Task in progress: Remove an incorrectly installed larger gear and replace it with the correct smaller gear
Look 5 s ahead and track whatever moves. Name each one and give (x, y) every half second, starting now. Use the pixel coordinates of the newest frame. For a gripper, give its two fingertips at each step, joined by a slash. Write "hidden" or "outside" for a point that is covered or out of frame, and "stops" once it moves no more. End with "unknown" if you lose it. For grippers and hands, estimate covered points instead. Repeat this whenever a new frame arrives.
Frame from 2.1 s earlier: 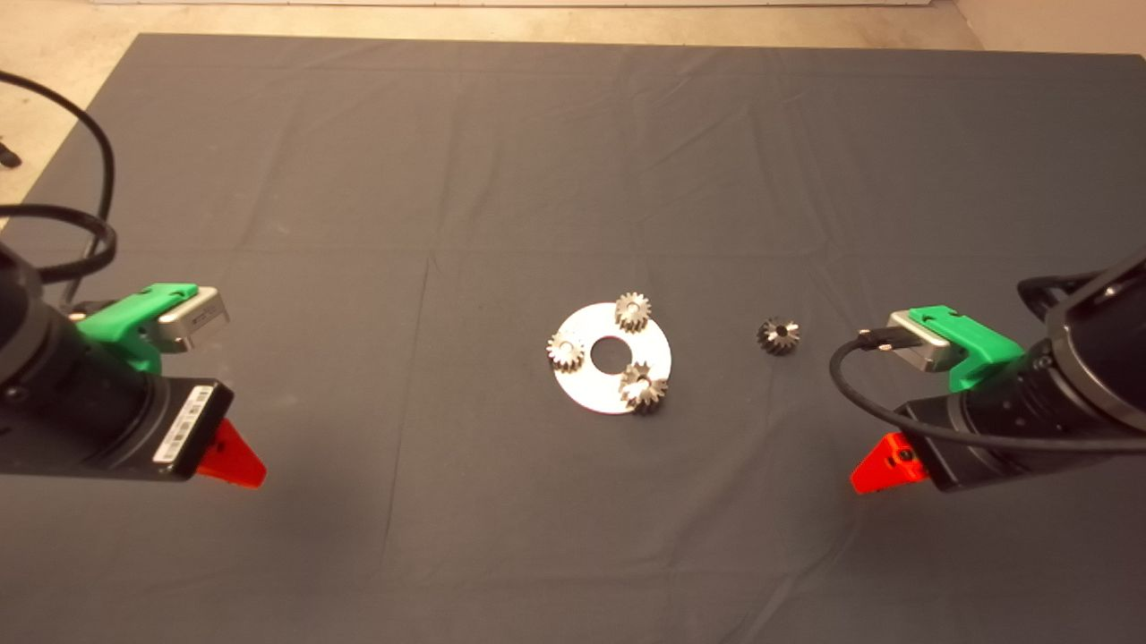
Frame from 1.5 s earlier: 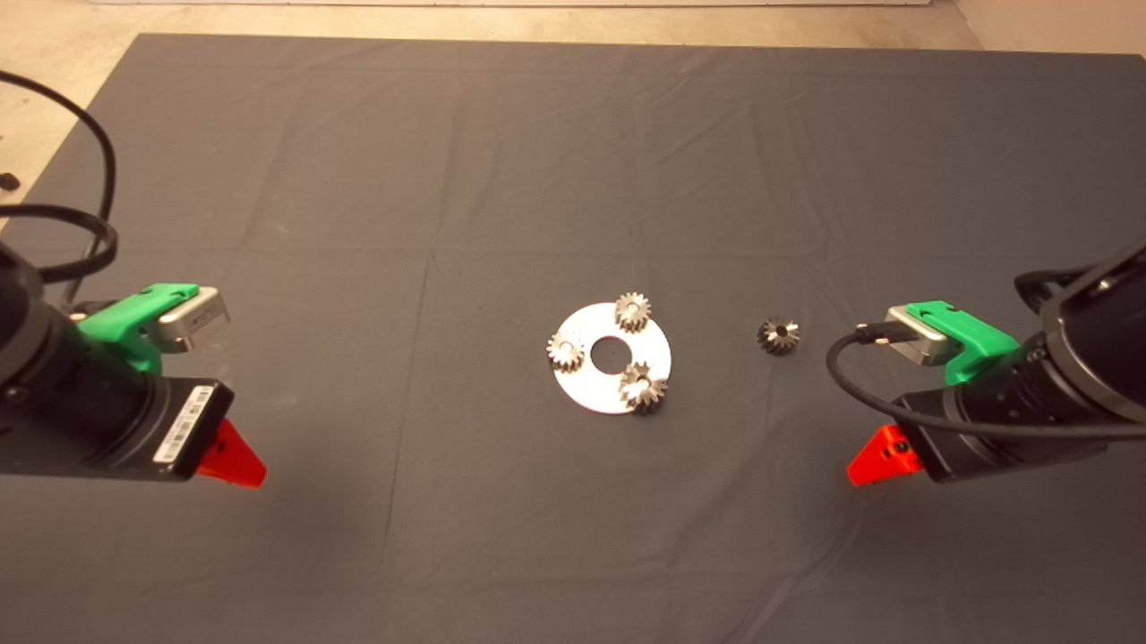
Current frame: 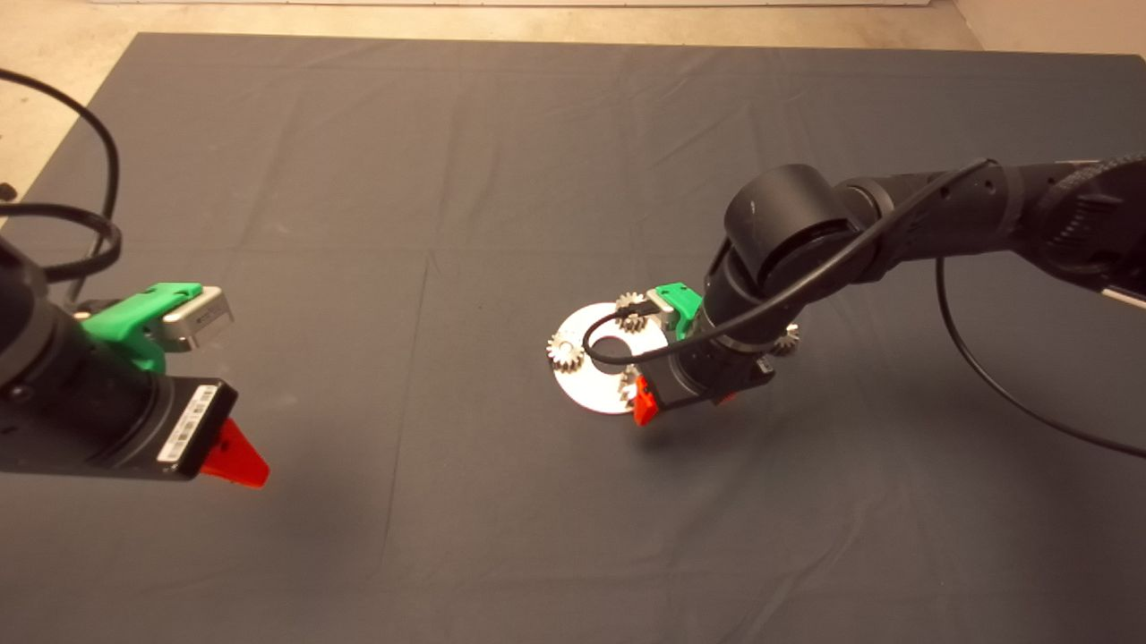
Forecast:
large metal gear: (643, 386) (643, 386) (643, 386) (643, 386) (643, 386) (643, 386) (643, 386) (643, 386) (643, 386) (645, 387) (670, 379)
right gripper: (641, 422)/(718, 399) (631, 410)/(707, 389) (621, 398)/(696, 378) (613, 389)/(688, 370) (614, 393)/(687, 374) (612, 409)/(684, 393) (613, 405)/(681, 389) (617, 400)/(675, 387) (621, 399)/(668, 388) (621, 399)/(668, 389) (644, 390)/(691, 381)

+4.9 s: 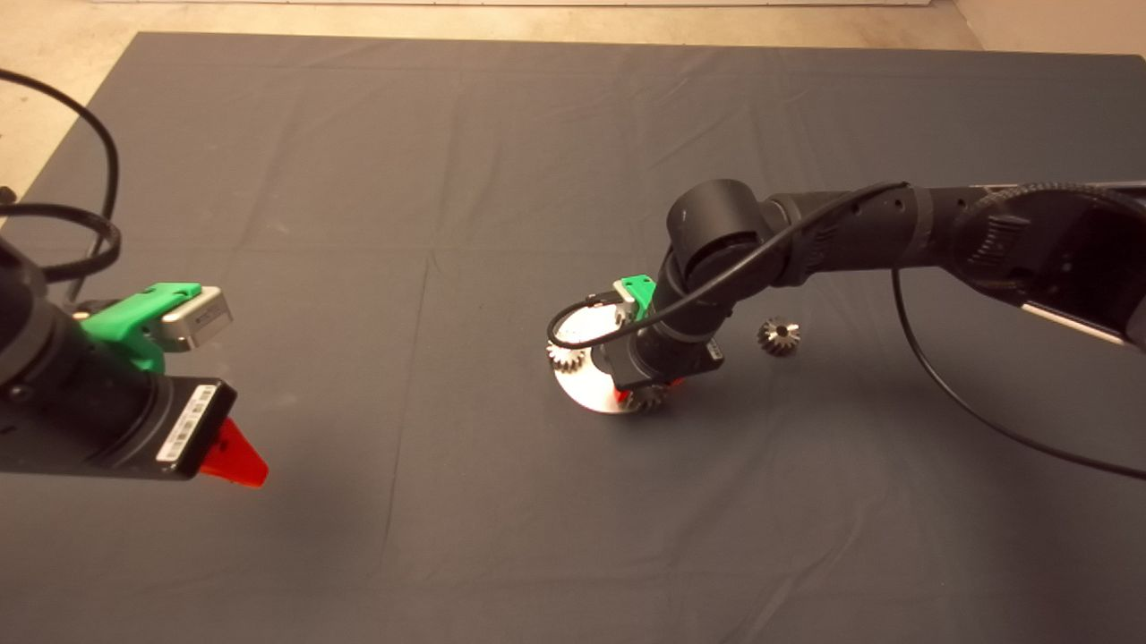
large metal gear: (646, 388) (733, 354) (820, 320) (899, 306) (936, 375) (931, 441) (926, 434) (914, 438) stops
left gripper: (263, 479)/(165, 471) (266, 462)/(168, 455) (270, 444)/(171, 440) (274, 429)/(175, 428) (280, 430)/(182, 428) (284, 431)/(186, 428) (283, 432)/(184, 428) (283, 435)/(184, 431) (281, 436)/(183, 433) (288, 437)/(190, 431) (293, 434)/(194, 428)
right gripper: (621, 401)/(668, 390) (705, 362)/(756, 355) (789, 324)/(843, 320) (864, 307)/(922, 305) (900, 376)/(957, 372) (899, 438)/(952, 436) (896, 430)/(952, 428) (890, 431)/(958, 428) (830, 408)/(900, 401) (784, 375)/(845, 364) (751, 359)/(809, 345)

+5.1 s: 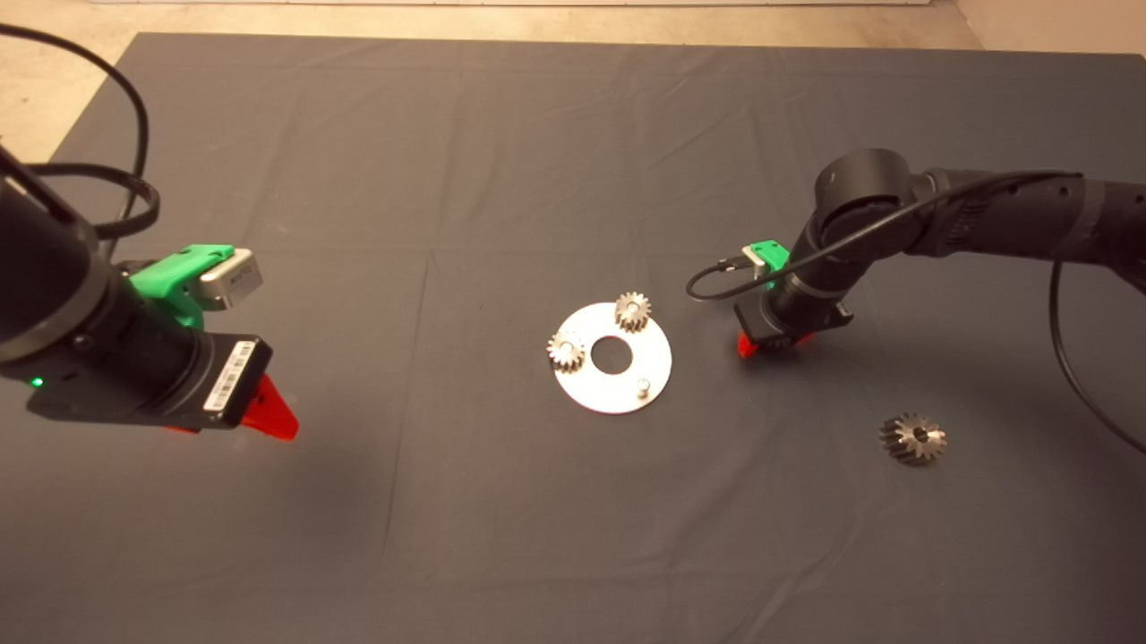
small metal gear: (779, 336) (779, 335) (782, 328) (774, 326) (764, 325) stops
right gripper: (743, 356)/(800, 342) (749, 355)/(806, 341) (779, 353)/(836, 340) (754, 352)/(811, 339) (727, 352)/(785, 338) (741, 339)/(800, 327) (753, 298)/(814, 285) (747, 303)/(806, 290) (741, 309)/(799, 295) (736, 316)/(793, 302) (737, 330)/(793, 318)

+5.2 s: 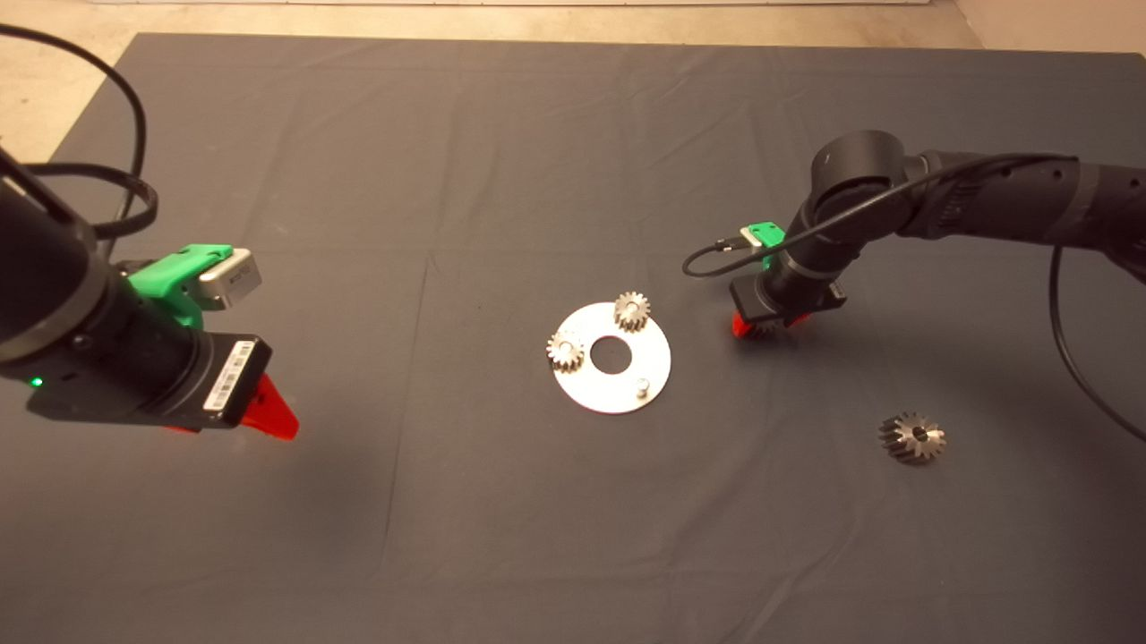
small metal gear: (761, 320) (761, 320) (761, 320) (761, 320) (761, 320) (761, 320) (758, 322) (760, 307) (769, 270) (791, 291) (774, 328)
right gripper: (738, 336)/(793, 324) (737, 334)/(792, 322) (736, 332)/(790, 319) (737, 330)/(789, 318) (739, 328)/(783, 317) (740, 327)/(781, 317) (737, 329)/(778, 318) (737, 313)/(780, 303) (743, 273)/(789, 265) (762, 292)/(811, 285) (747, 328)/(797, 321)

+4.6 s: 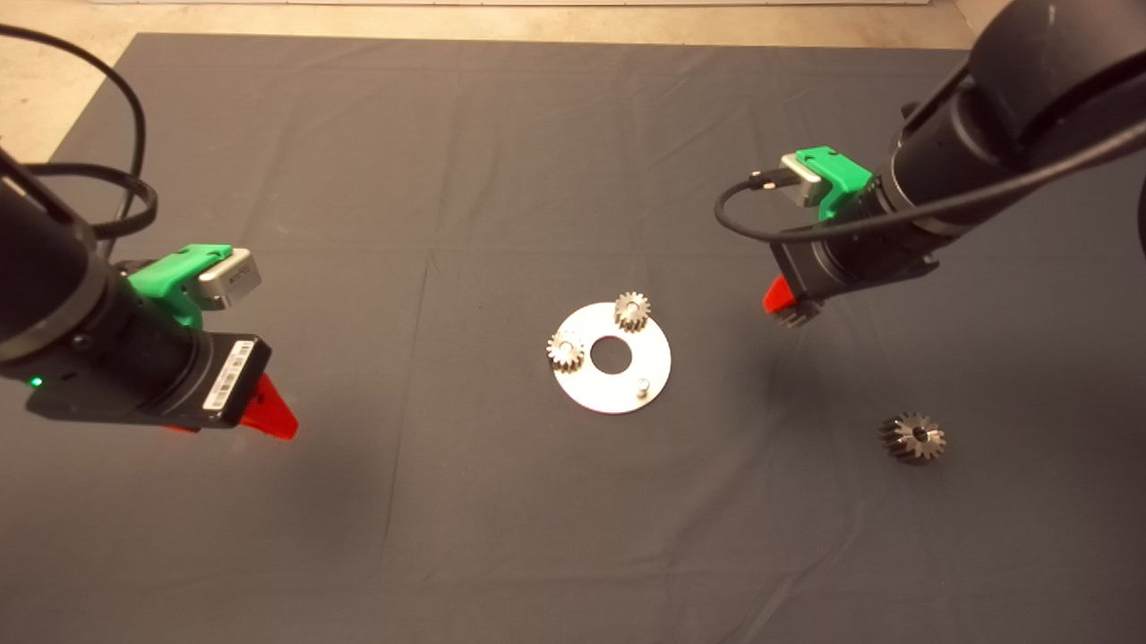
small metal gear: (799, 308) (765, 332) (695, 347) (679, 355) (663, 363) (648, 371) (647, 381) (653, 388) (659, 387) (654, 381) (644, 381)
right gripper: (768, 310)/(818, 302) (739, 332)/(788, 325) (671, 351)/(716, 340) (656, 358)/(700, 348) (641, 365)/(685, 356) (627, 373)/(670, 364) (626, 384)/(668, 374) (631, 392)/(674, 381) (639, 390)/(681, 379) (634, 385)/(675, 374) (623, 385)/(666, 374)

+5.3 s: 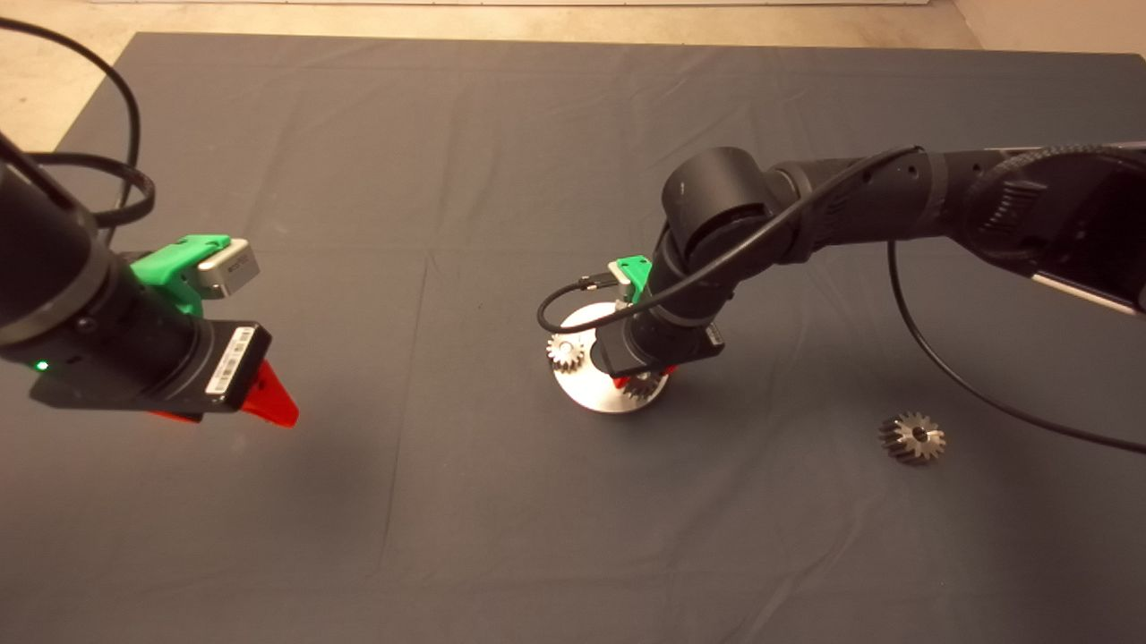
small metal gear: (639, 381) (640, 381) (645, 379) (648, 379) (648, 379) (661, 387) (663, 381) (646, 368) stops
right gripper: (618, 385)/(661, 374) (618, 384)/(661, 374) (623, 383)/(666, 372) (627, 381)/(670, 372) (627, 381)/(670, 372) (639, 390)/(683, 380) (641, 383)/(684, 373) (625, 370)/(668, 361) stops

